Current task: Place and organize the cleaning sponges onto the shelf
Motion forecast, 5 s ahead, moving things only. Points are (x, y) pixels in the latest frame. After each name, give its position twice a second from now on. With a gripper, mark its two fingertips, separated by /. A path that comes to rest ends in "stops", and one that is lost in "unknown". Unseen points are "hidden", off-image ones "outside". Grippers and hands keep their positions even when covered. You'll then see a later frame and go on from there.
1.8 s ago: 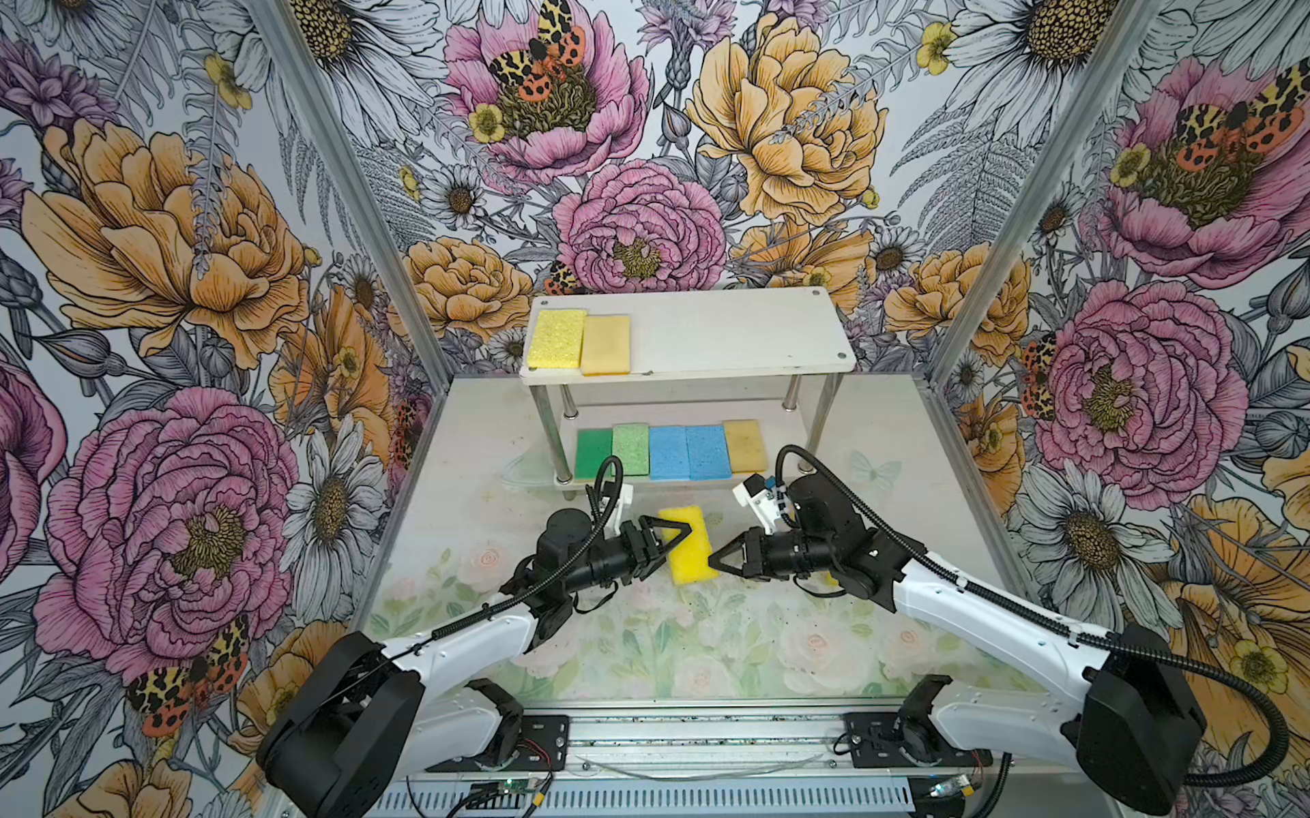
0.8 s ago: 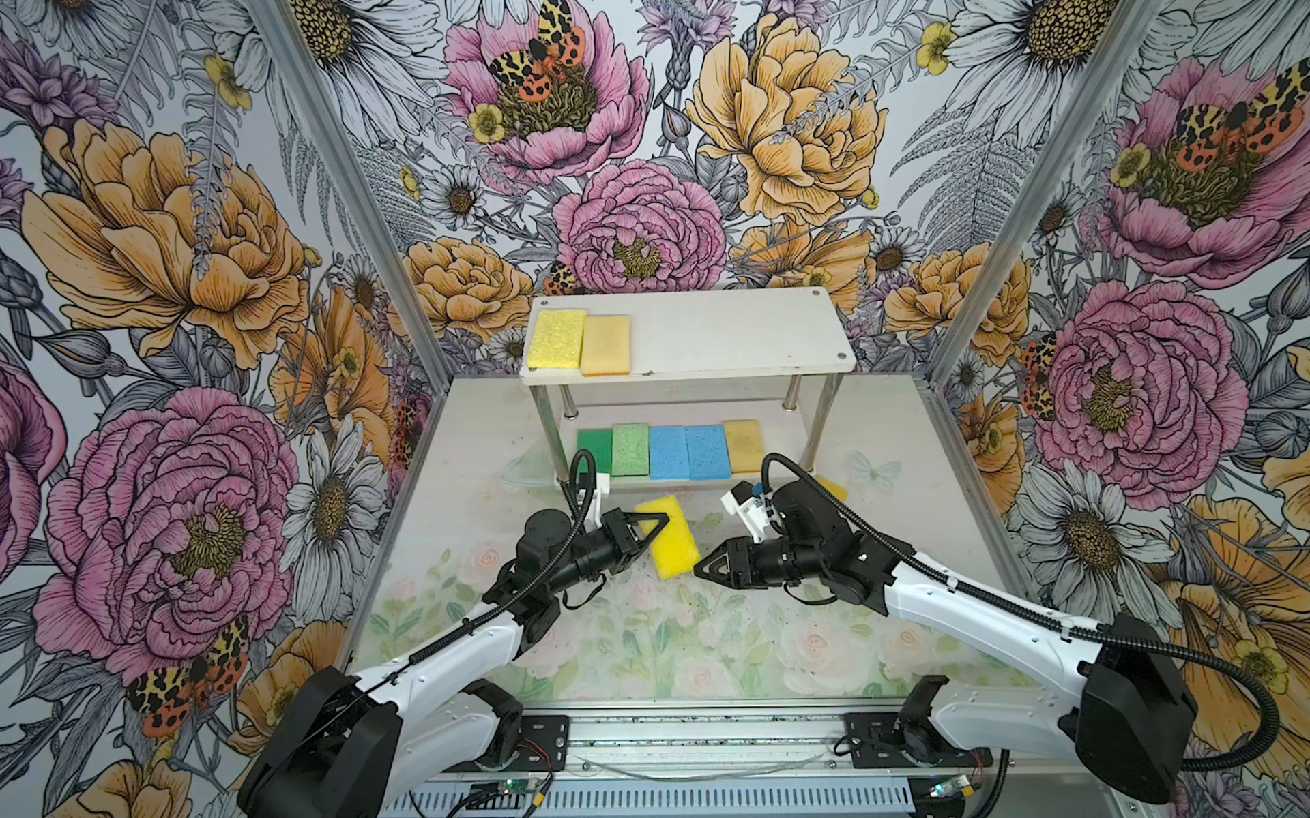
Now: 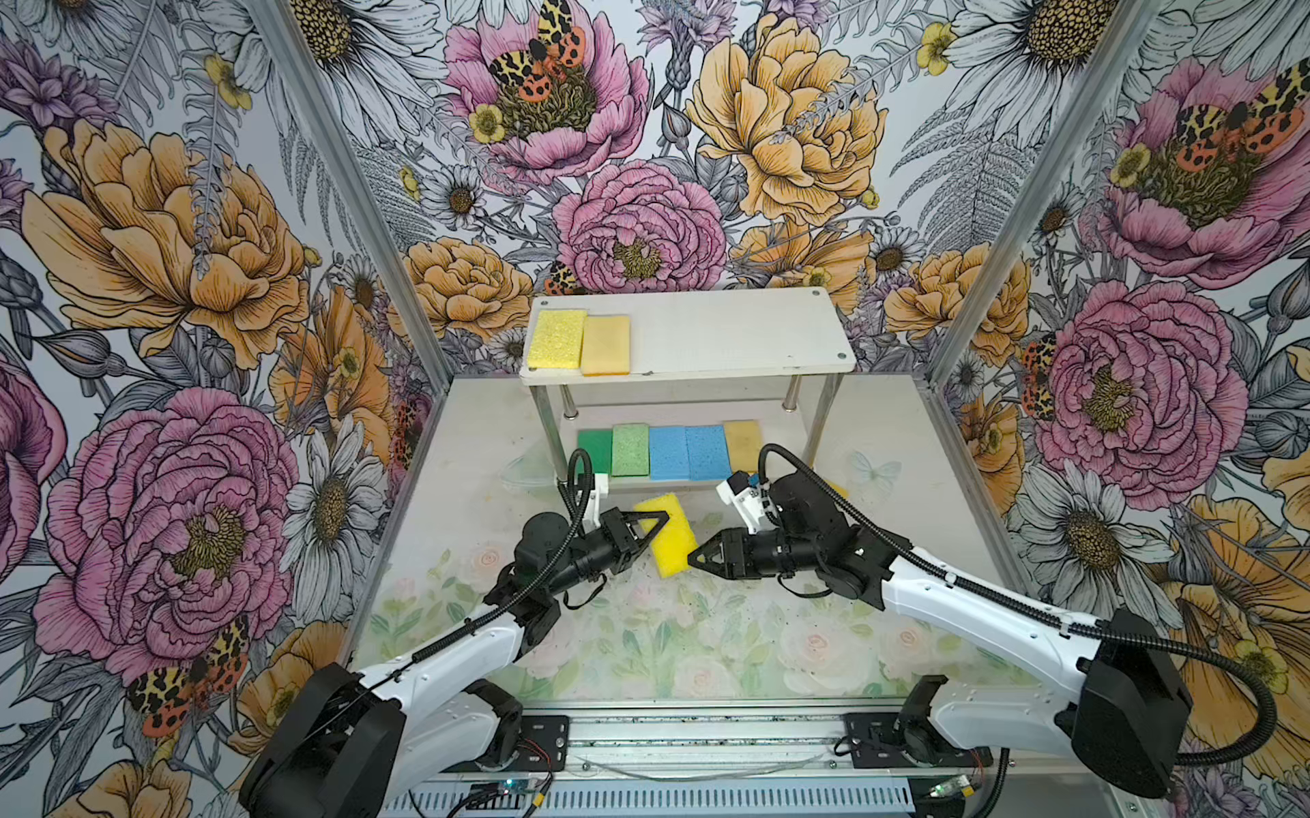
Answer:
yellow rectangular sponge: (665, 534) (667, 528) (669, 521) (658, 433) (665, 325) (662, 326) (659, 327) (655, 328) (653, 339) stops
robot's left gripper: (667, 518)/(668, 516) (668, 518)/(669, 516) (644, 516)/(650, 495) (570, 524)/(582, 501) (546, 531)/(579, 510) (534, 538)/(576, 520) stops
robot's right gripper: (689, 560)/(702, 561) (690, 558)/(693, 558) (691, 545)/(691, 545) (683, 464)/(683, 464) (685, 358)/(686, 358) (673, 358)/(673, 359) stops

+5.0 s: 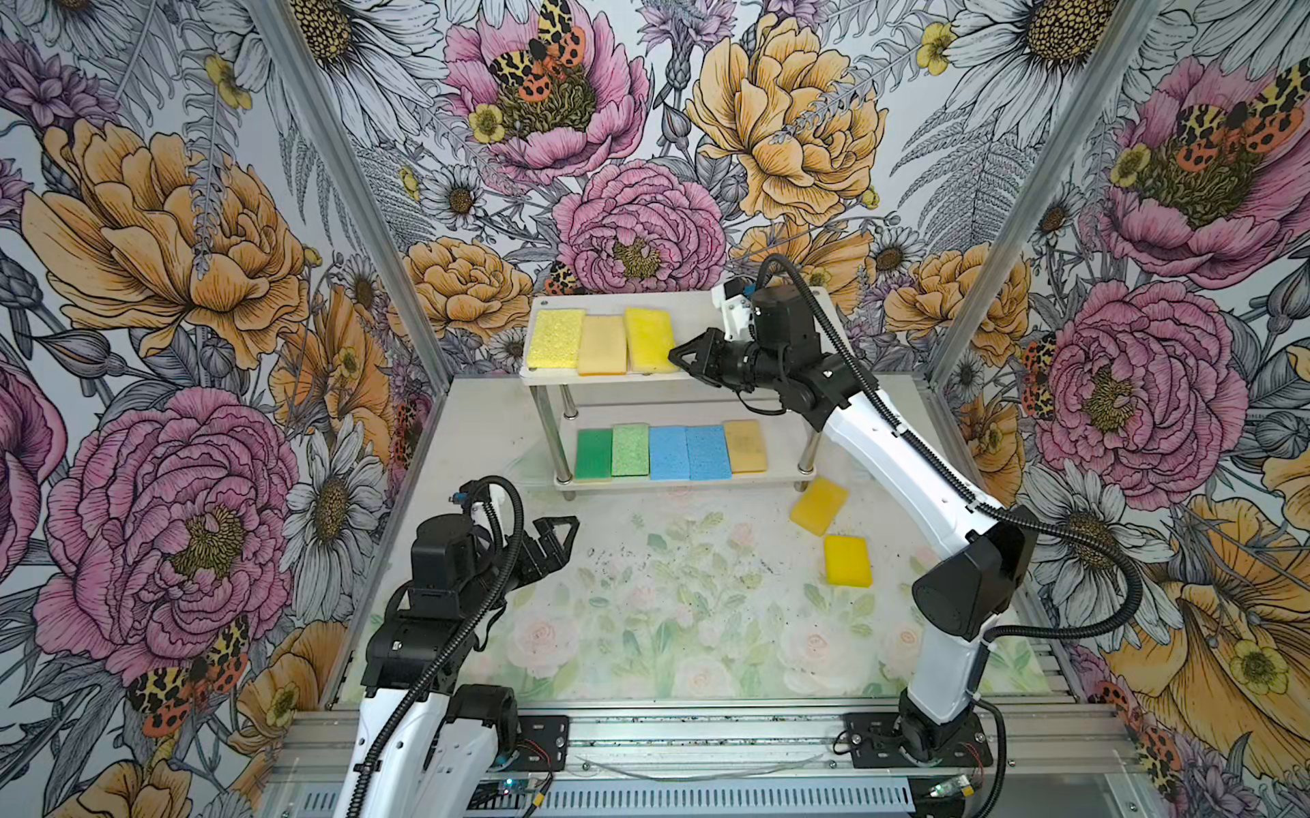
robot's right gripper: (671, 354)/(674, 355) (675, 351)/(675, 351) (674, 346)/(683, 350) (669, 346)/(683, 352) (669, 351)/(673, 353) (671, 357)/(685, 362) (637, 398)/(650, 401) (632, 377)/(645, 380) (643, 363)/(656, 366) (632, 362)/(647, 366) (678, 331)/(699, 337)

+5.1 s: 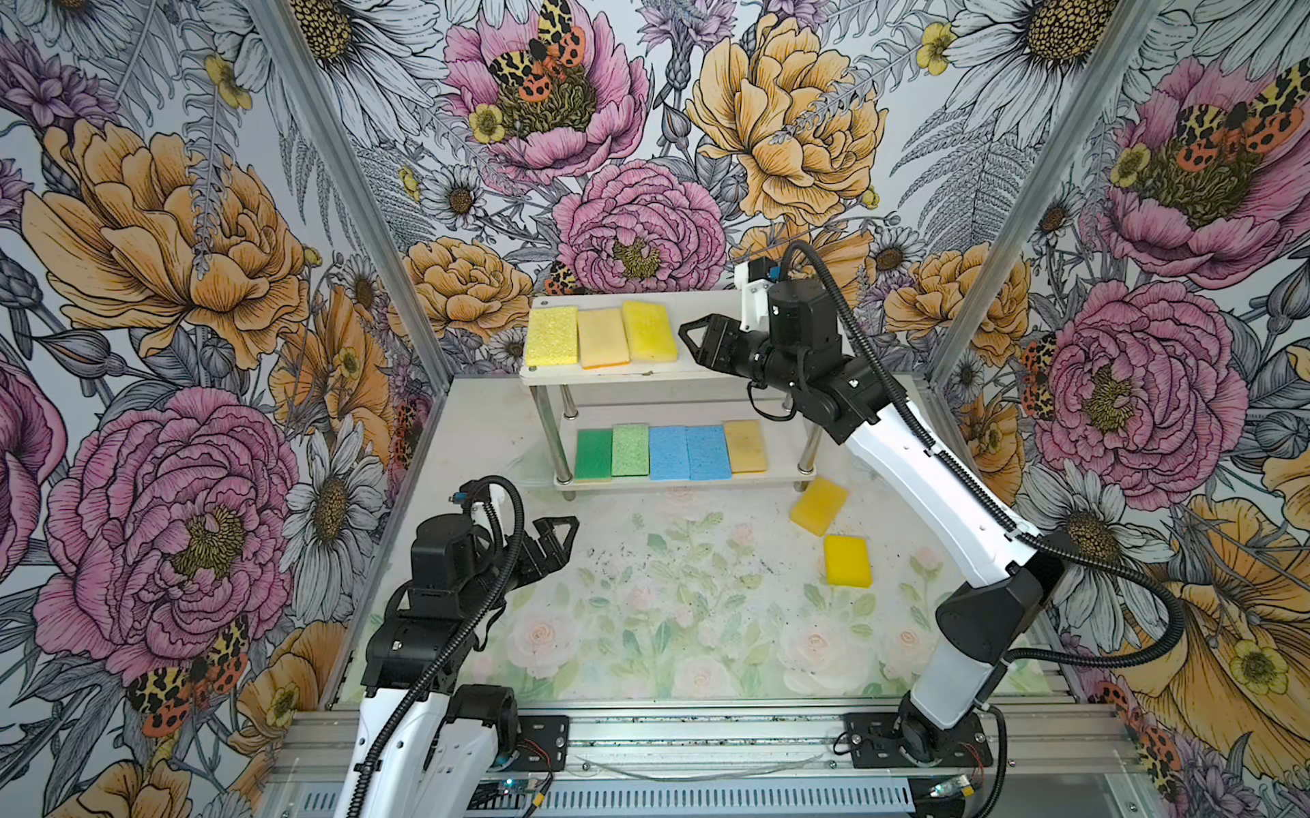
robot's left gripper: (533, 540)/(575, 521) (533, 540)/(576, 521) (532, 540)/(575, 521) (533, 540)/(575, 521) (533, 540)/(575, 521) (533, 540)/(575, 521) (533, 540)/(575, 521) (533, 540)/(575, 521) (533, 540)/(575, 521) (602, 552)/(643, 550) (634, 560)/(679, 562)
robot's right gripper: (682, 329)/(704, 335) (656, 339)/(676, 345) (668, 345)/(669, 345) (674, 339)/(674, 339) (663, 341)/(674, 345) (655, 340)/(668, 345) (661, 346)/(679, 351) (659, 343)/(678, 349) (662, 347)/(683, 352) (820, 473)/(844, 484) (859, 549)/(890, 567)

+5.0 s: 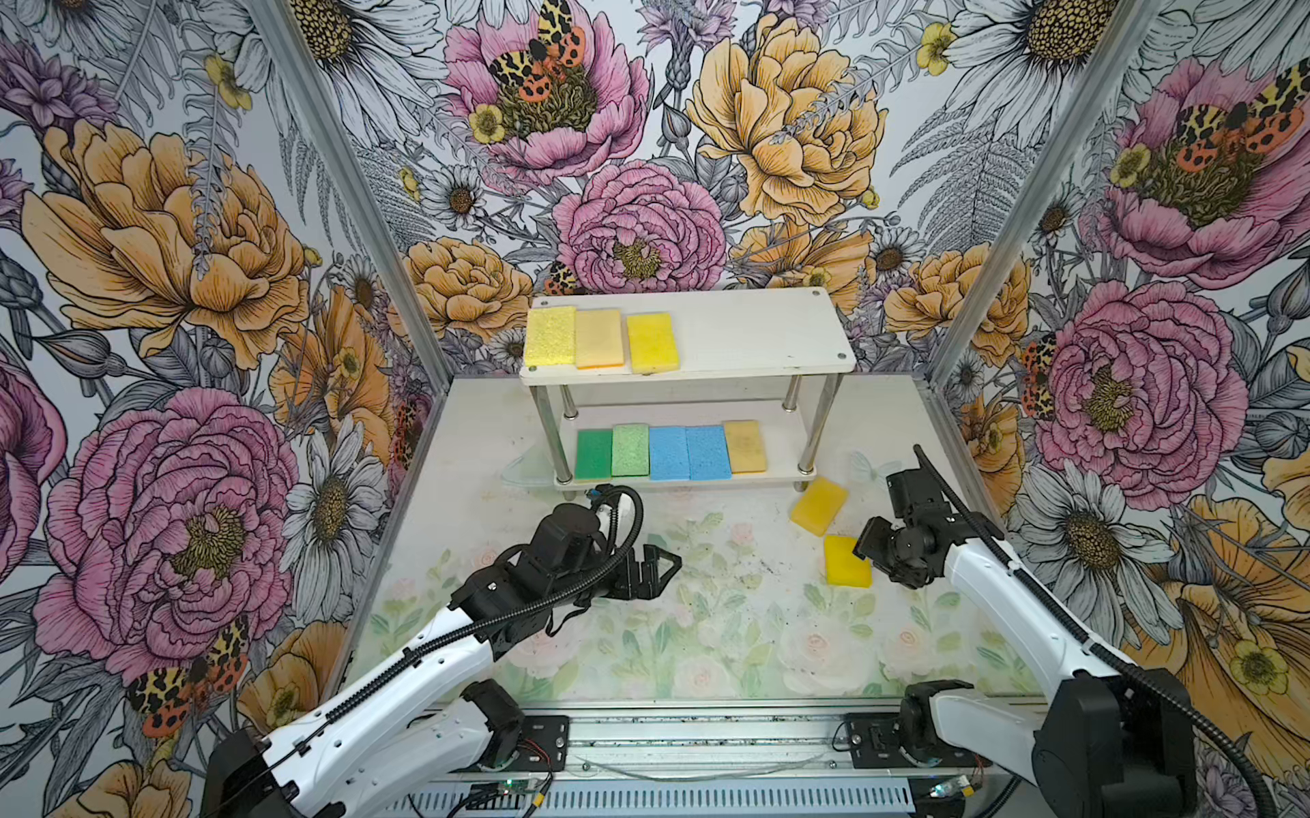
bright yellow square sponge: (847, 560) (847, 560) (825, 555) (768, 542) (727, 544) (709, 539) (698, 532) (699, 519) (701, 486) (713, 384) (710, 335)
robot's left gripper: (634, 560)/(679, 562) (618, 553)/(662, 549) (629, 555)/(669, 547) (688, 549)/(719, 535) (704, 534)/(726, 522) (708, 524)/(712, 522) (698, 516)/(701, 514) (697, 518)/(700, 515) (673, 519)/(692, 503) (577, 501)/(594, 485) (579, 528)/(599, 508)
robot's right gripper: (859, 549)/(890, 567) (846, 558)/(869, 571) (843, 567)/(843, 567) (770, 532)/(771, 533) (732, 543)/(732, 544) (721, 544)/(738, 547) (724, 547)/(739, 551) (717, 548)/(725, 550) (725, 534)/(725, 534) (737, 389)/(738, 389) (731, 355)/(731, 356)

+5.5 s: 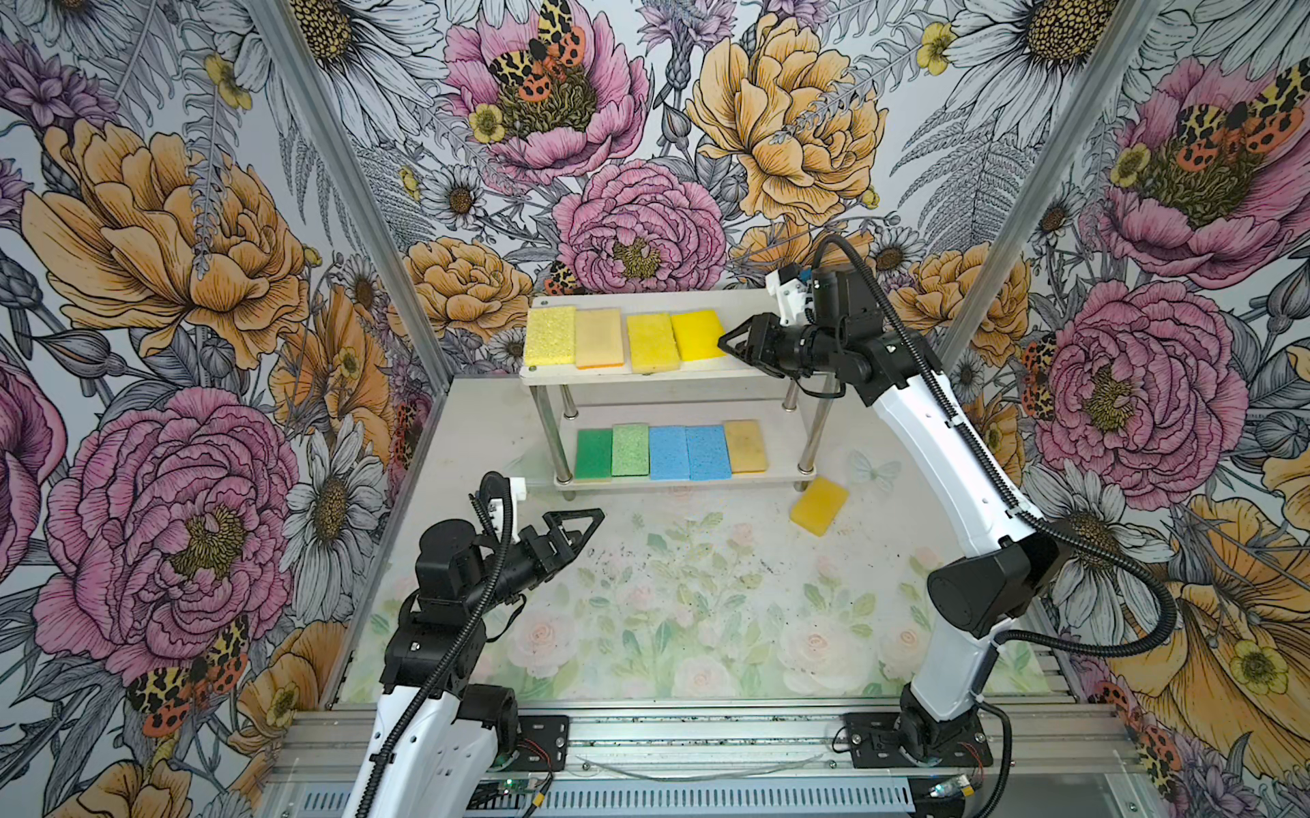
orange-yellow sponge: (819, 505) (819, 505) (819, 505) (819, 505) (819, 505) (819, 505) (819, 505) (819, 505) (819, 505) (820, 507) (798, 537)
robot's left gripper: (581, 534)/(601, 514) (581, 535)/(602, 516) (581, 536)/(602, 517) (582, 540)/(602, 521) (582, 539)/(603, 521) (587, 542)/(610, 524) (590, 563)/(617, 538) (592, 562)/(618, 536) (630, 584)/(663, 565) (656, 582)/(696, 570) (658, 574)/(697, 564)
robot's right gripper: (720, 342)/(735, 349) (714, 323)/(731, 332) (699, 334)/(716, 342) (695, 335)/(715, 343) (765, 316)/(792, 328) (907, 402)/(944, 441) (863, 507)/(887, 547) (844, 509)/(864, 542) (824, 506)/(839, 529) (827, 516)/(829, 519) (818, 549)/(819, 551)

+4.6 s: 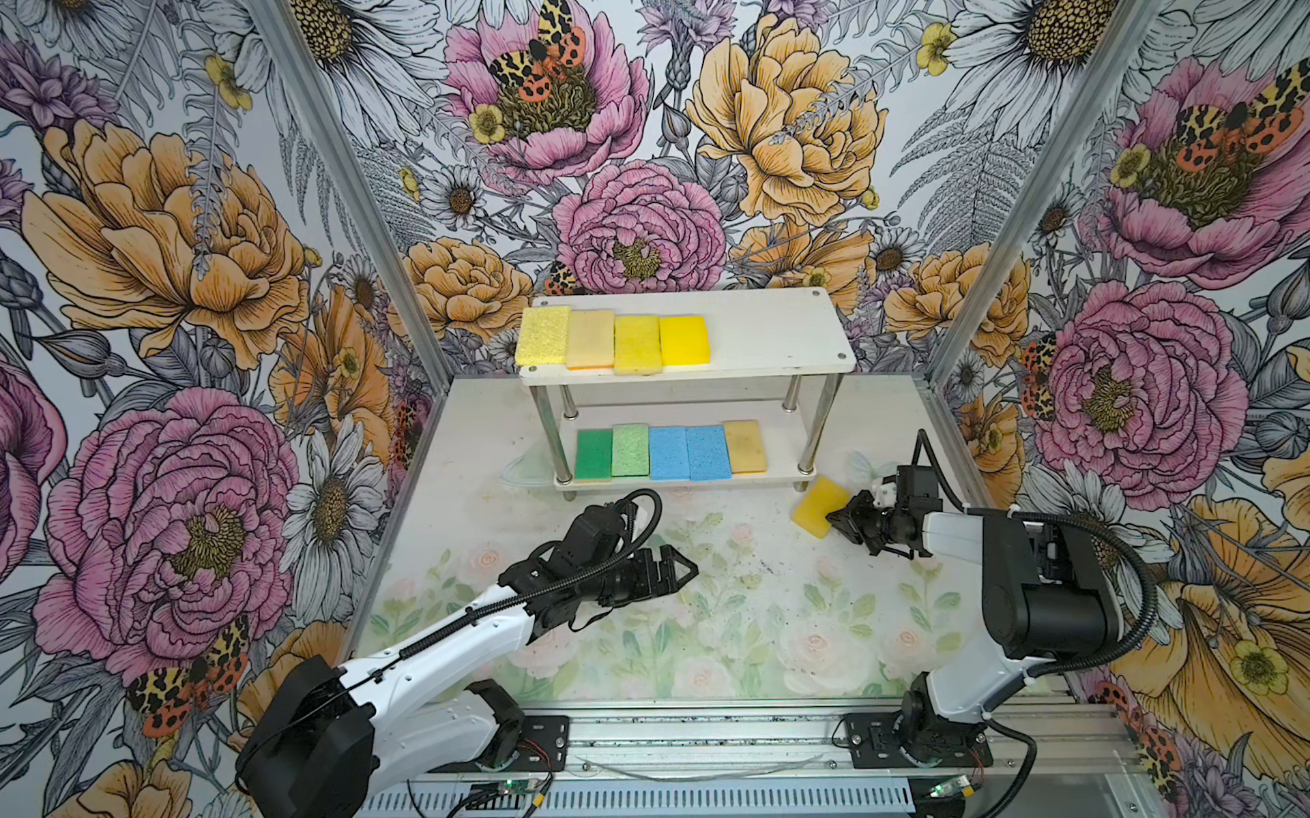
orange-yellow sponge: (821, 507) (792, 545) (729, 542) (686, 551) (674, 560) (670, 559) (660, 555) (640, 553) (620, 553) stops
robot's left gripper: (656, 581)/(696, 570) (661, 570)/(699, 561) (669, 564)/(701, 551) (654, 555)/(678, 540) (657, 551)/(669, 541) (661, 549)/(665, 546) (650, 543)/(653, 540) (604, 545)/(605, 541) stops
robot's right gripper: (827, 518)/(828, 520) (808, 559)/(808, 560) (741, 557)/(742, 558) (696, 557)/(697, 557) (686, 564)/(687, 564) (686, 566)/(688, 566) (690, 557)/(703, 557) (708, 530)/(730, 535) (669, 547)/(696, 549) (642, 553)/(670, 552) (637, 557)/(662, 556)

